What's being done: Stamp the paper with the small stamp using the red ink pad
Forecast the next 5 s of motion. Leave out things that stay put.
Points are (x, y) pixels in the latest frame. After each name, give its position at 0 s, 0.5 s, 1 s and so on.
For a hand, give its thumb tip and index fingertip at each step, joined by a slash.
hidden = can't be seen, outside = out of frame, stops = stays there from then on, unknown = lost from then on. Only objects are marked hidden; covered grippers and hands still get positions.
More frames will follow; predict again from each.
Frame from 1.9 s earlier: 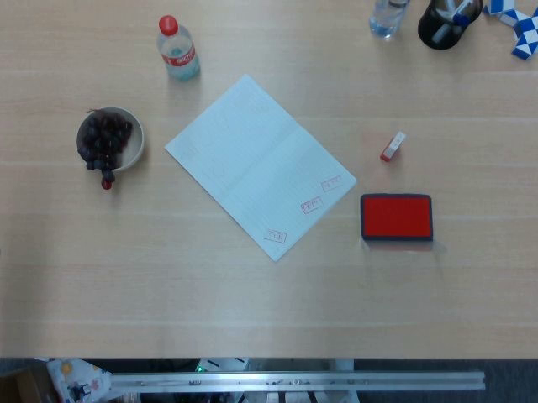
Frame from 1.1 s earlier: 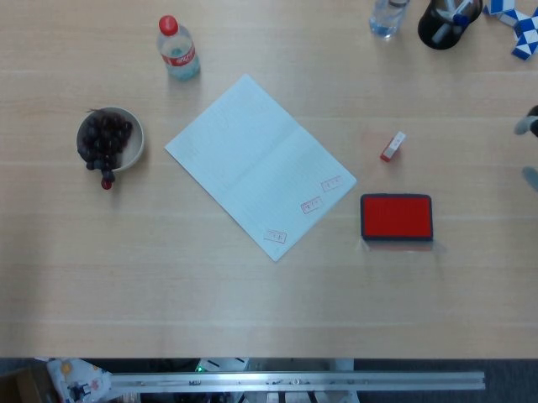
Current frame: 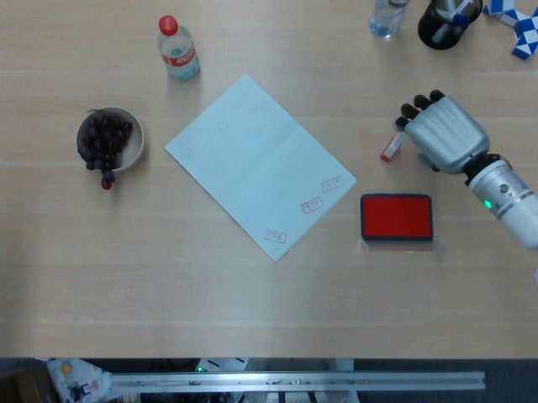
small white and red stamp: (393, 146) (393, 146) (393, 149) (396, 153) (395, 153) (389, 155) (390, 180) (392, 205) (385, 213) stops
silver five-fingered robot hand: (419, 157)/(398, 130) (409, 155)/(388, 129) (410, 158)/(391, 136) (406, 156)/(391, 136) (401, 157)/(388, 140) (396, 158)/(383, 143) (396, 182)/(382, 168) (397, 209)/(379, 195) (390, 216)/(371, 202) stops

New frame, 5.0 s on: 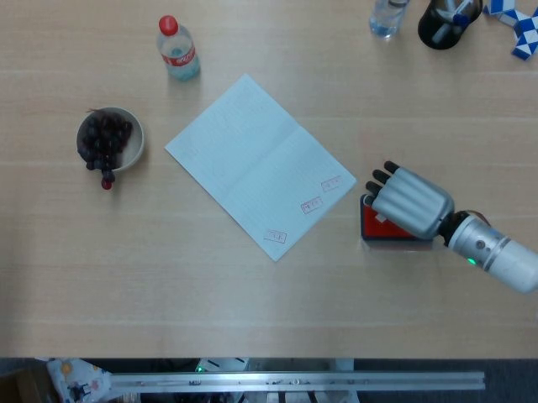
small white and red stamp: (385, 214) (368, 184) (338, 167) (318, 161) (308, 163) (306, 163) (306, 164) (307, 163) (307, 162) (327, 153) (371, 144)
silver five-fingered robot hand: (390, 217)/(371, 201) (376, 187)/(361, 172) (345, 170)/(328, 153) (324, 165)/(305, 147) (315, 166)/(294, 150) (313, 167)/(291, 151) (313, 167)/(291, 151) (313, 167)/(291, 151) (313, 165)/(292, 149) (335, 157)/(314, 139) (380, 148)/(359, 130)

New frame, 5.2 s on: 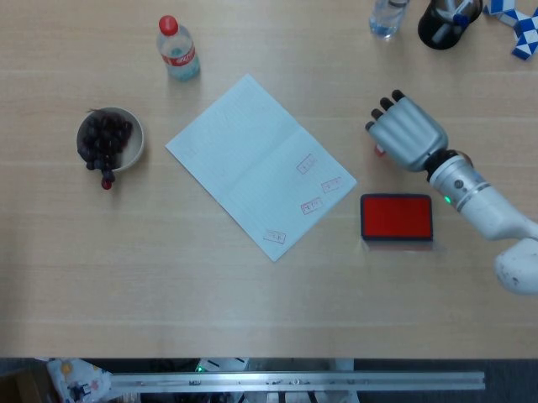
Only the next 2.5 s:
silver five-fingered robot hand: (393, 149)/(372, 131) (398, 154)/(379, 138) (397, 156)/(377, 138) (403, 155)/(377, 128) (448, 147)/(427, 118) (504, 135)/(497, 115)

